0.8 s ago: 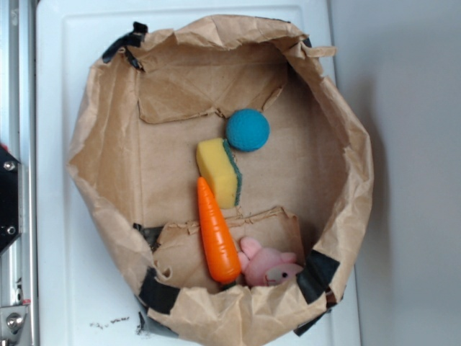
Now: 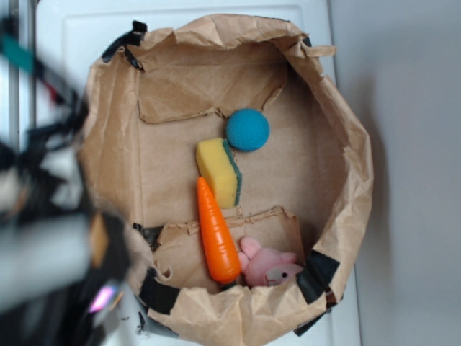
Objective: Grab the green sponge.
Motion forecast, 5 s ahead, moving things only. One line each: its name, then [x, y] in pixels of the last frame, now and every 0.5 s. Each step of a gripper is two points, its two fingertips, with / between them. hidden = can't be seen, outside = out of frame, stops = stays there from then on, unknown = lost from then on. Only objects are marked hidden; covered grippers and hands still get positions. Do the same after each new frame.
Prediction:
robot's right gripper: [72, 199]/[97, 320] [169, 139]/[226, 229] [184, 126]/[239, 209] [210, 103]/[256, 159] [203, 123]/[253, 172] [180, 134]/[239, 176] [206, 153]/[271, 179] [229, 170]/[290, 194] [216, 165]/[274, 193] [203, 150]/[269, 178] [178, 145]/[239, 174]

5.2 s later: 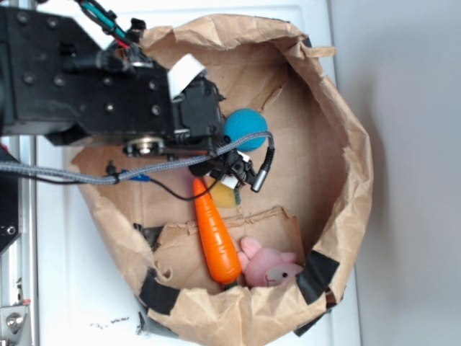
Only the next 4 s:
robot's right gripper: [174, 140]/[234, 169] [182, 142]/[245, 166] [196, 150]/[260, 173] [188, 153]/[250, 178] [190, 155]/[251, 180] [200, 170]/[257, 193] [210, 177]/[249, 192] [212, 183]/[246, 197] [219, 173]/[257, 193]

